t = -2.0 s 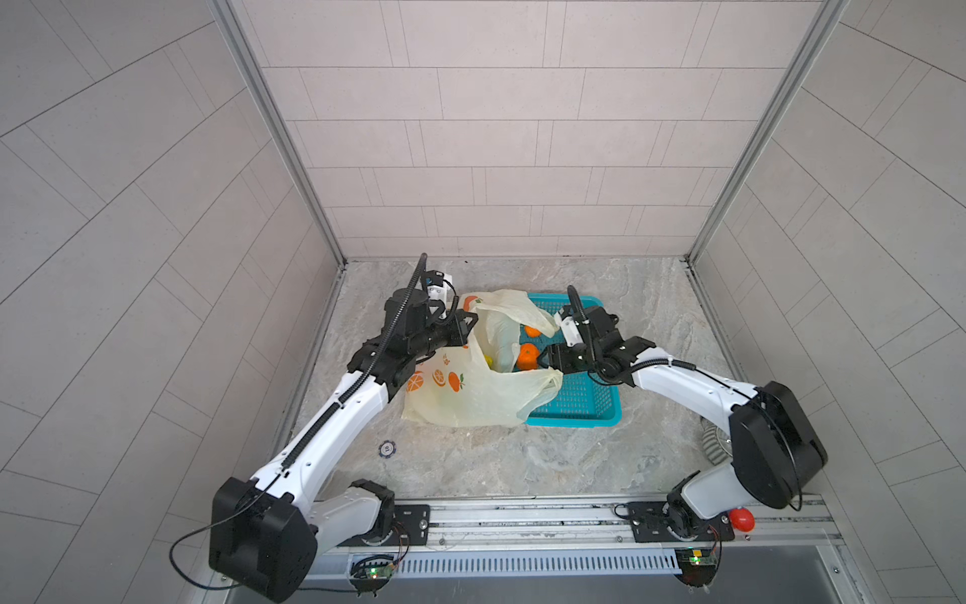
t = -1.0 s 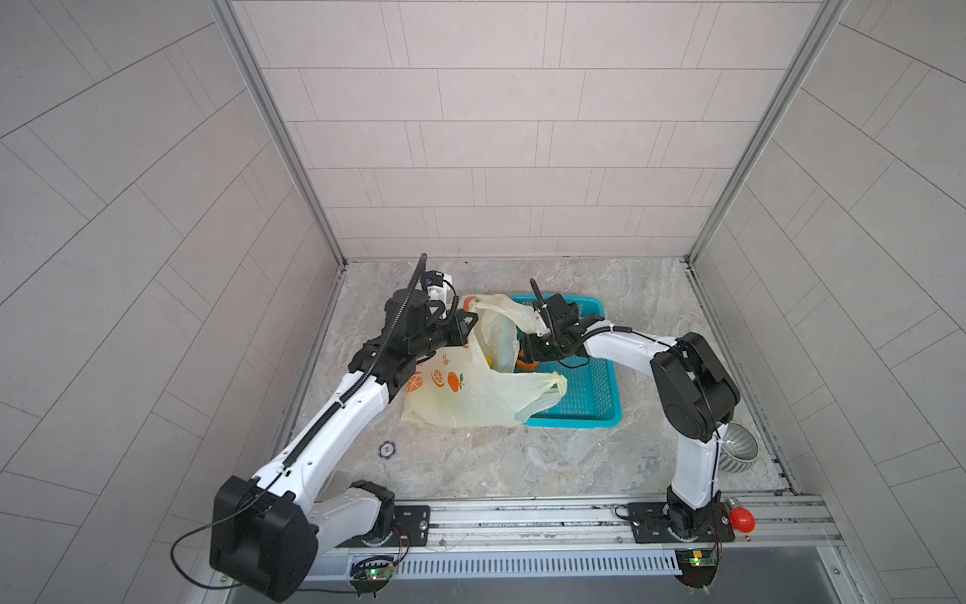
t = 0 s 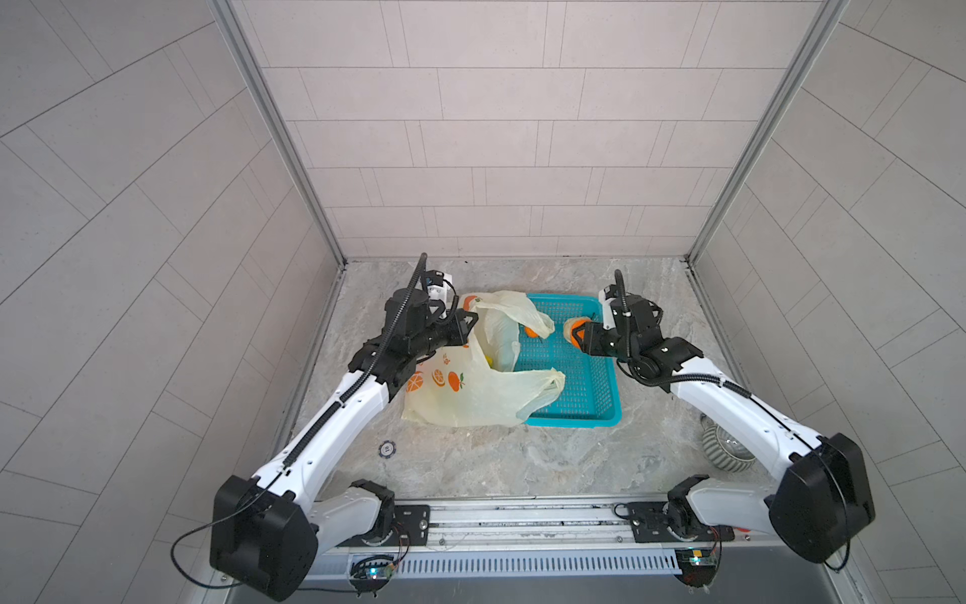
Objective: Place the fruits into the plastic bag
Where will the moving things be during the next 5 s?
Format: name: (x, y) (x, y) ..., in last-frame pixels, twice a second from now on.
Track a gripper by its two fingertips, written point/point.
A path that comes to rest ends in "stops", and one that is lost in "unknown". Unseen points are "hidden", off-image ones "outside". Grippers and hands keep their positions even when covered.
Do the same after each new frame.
orange fruit: (580, 335) (500, 349) hidden hidden hidden hidden hidden hidden hidden hidden hidden
right gripper: (574, 340)/(578, 326) (501, 359)/(499, 341) (477, 369)/(469, 352) (485, 368)/(477, 354) (502, 342)/(498, 335) (537, 322)/(536, 314) (567, 322)/(572, 309) (562, 326)/(573, 316) (557, 331)/(572, 324) (557, 335)/(572, 328) (552, 323)/(564, 313)

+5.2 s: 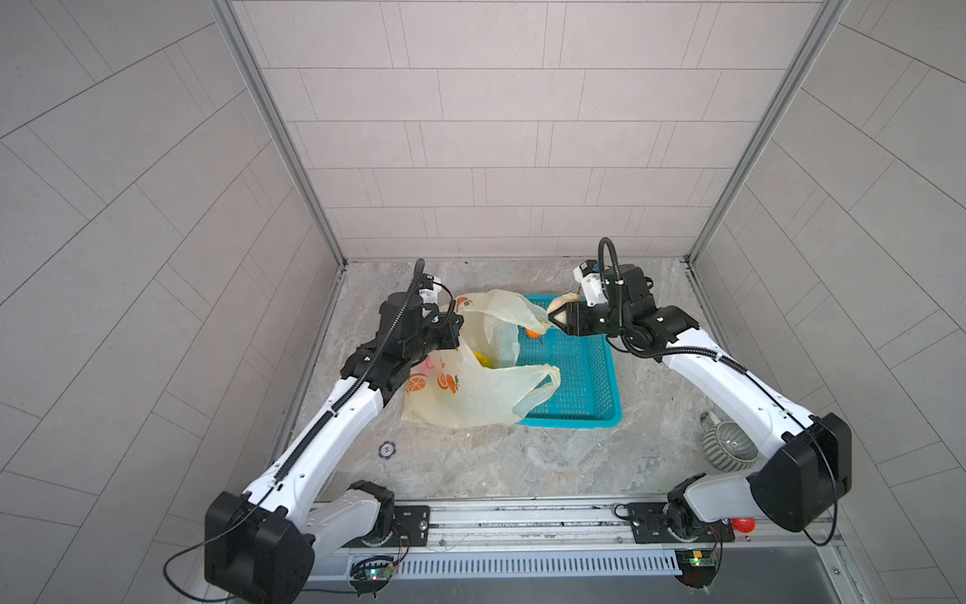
beige fruit: (563, 308) (501, 343) hidden hidden hidden hidden hidden hidden hidden hidden hidden
right gripper: (549, 317)/(560, 305) (493, 356)/(500, 342) (493, 355)/(497, 342) (508, 344)/(508, 333) (522, 333)/(520, 325) (546, 319)/(544, 313) (579, 313)/(575, 303) (589, 316)/(583, 303) (574, 324)/(569, 310) (558, 332)/(555, 317) (554, 333)/(551, 317)

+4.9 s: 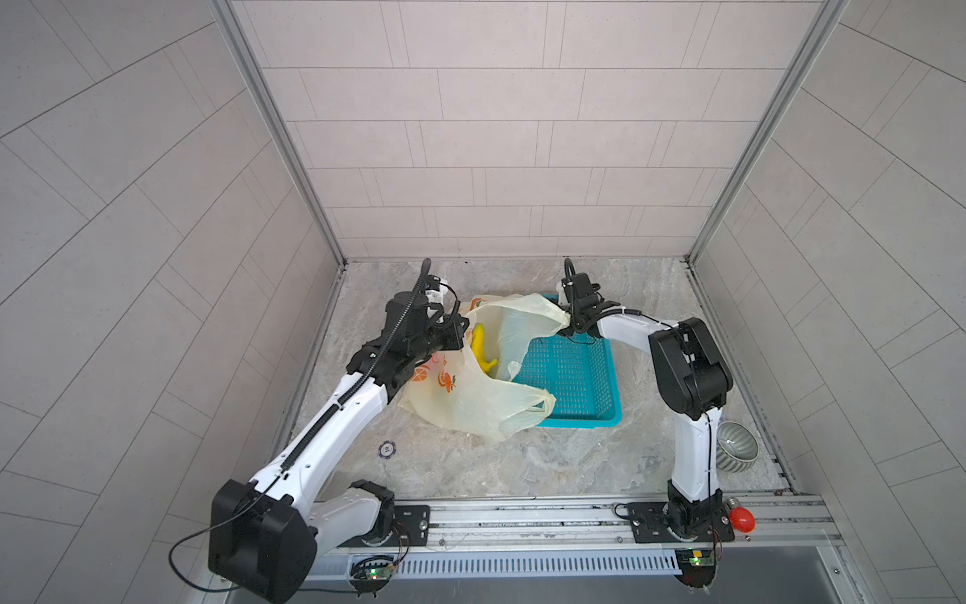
orange fruit: hidden hidden hidden (551, 329) (574, 303) (516, 294) (492, 328) (486, 340) (485, 346) stops
right gripper: (555, 332)/(552, 317) (548, 334)/(545, 319) (537, 337)/(536, 320) (551, 337)/(550, 320) (573, 309)/(574, 294) (517, 299)/(517, 287) (490, 330)/(494, 318) (499, 353)/(501, 342) (518, 373)/(516, 364) (533, 400)/(530, 392) (527, 383)/(526, 380)

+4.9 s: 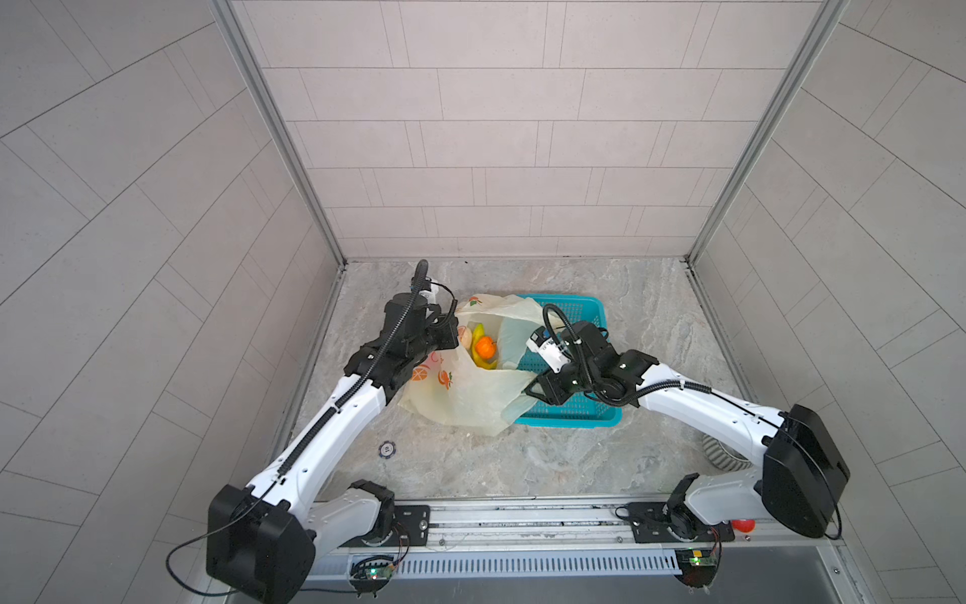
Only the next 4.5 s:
fruit-print plastic bag: (475, 365) (475, 359) (475, 349) (480, 347) (489, 346) stops
orange fruit: (485, 349) (483, 344) (477, 334) (474, 327) hidden hidden hidden hidden hidden hidden
yellow banana: (478, 349) (474, 341) (463, 331) hidden hidden hidden hidden hidden hidden hidden
left gripper: (457, 322)/(456, 317) (456, 319)/(455, 315) (450, 316)/(448, 311) (466, 319)/(464, 315) (490, 327)/(480, 318) (440, 321)/(425, 294) (383, 337)/(358, 332) (382, 344)/(358, 345) (388, 345)/(363, 347) (393, 347)/(366, 348)
right gripper: (525, 393)/(524, 390) (535, 346)/(535, 342) (536, 304)/(537, 298) (551, 289)/(552, 283) (563, 296)/(564, 287) (597, 312)/(595, 286) (621, 345)/(642, 337) stops

